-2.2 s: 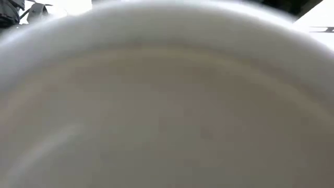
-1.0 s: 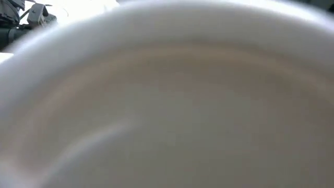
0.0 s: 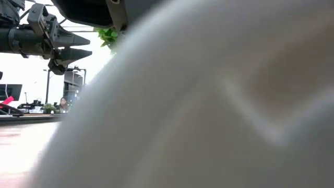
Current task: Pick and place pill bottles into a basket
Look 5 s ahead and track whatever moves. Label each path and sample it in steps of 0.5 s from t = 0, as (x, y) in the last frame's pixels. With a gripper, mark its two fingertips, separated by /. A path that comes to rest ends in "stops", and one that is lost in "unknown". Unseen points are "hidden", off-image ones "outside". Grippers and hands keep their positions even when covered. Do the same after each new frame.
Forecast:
white pill bottle: (230, 120) (83, 124) (102, 85) (128, 91) (104, 109) (102, 109) (89, 111) (86, 112) stops
white pill bottle: hidden (214, 112) (214, 112) (214, 112) (203, 112) stops
robot's right gripper: (170, 147)/(231, 159) (106, 100)/(139, 113) (104, 63)/(124, 74) (126, 65)/(144, 74) (101, 80)/(121, 86) (93, 90)/(119, 97) (72, 77)/(111, 87) (56, 12)/(103, 33) outside outside outside

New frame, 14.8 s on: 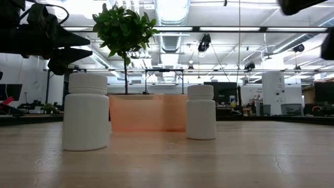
robot's right gripper: outside (297, 90)/(297, 90) (222, 82)/(222, 82) (262, 73)/(262, 73) (314, 77)/(314, 77) (329, 70)/(329, 70) outside outside/(332, 75) (333, 81)/(321, 84) outside/(330, 95) outside/(321, 95)

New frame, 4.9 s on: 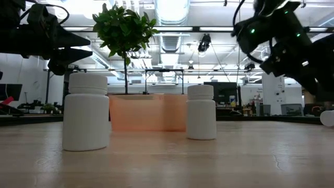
white pill bottle: (332, 119) (330, 119) (330, 119) (330, 119) (331, 119) (332, 119) (332, 119) (331, 118) (320, 114) (265, 91) (205, 64)
robot's right gripper: (332, 91)/(318, 94) outside/(314, 98) outside/(312, 103) outside/(312, 109) outside/(316, 114) outside/(321, 121) outside/(327, 123) outside (329, 116)/(319, 117) (244, 85)/(246, 87) (201, 55)/(204, 61)

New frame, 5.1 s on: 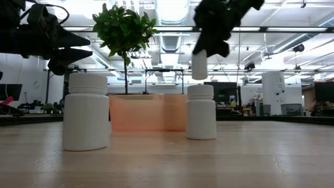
white pill bottle: (199, 65) (166, 72) (142, 81) (135, 91) (134, 101) (133, 105) (134, 109) hidden hidden hidden hidden
robot's right gripper: (195, 55)/(197, 60) (151, 55)/(153, 59) (140, 75)/(142, 79) (130, 73)/(132, 76) (128, 89)/(131, 92) (128, 92)/(131, 94) (129, 93)/(134, 97) (132, 76)/(135, 81) (137, 41)/(130, 54) (129, 10)/(118, 28) (116, 36)/(109, 54)

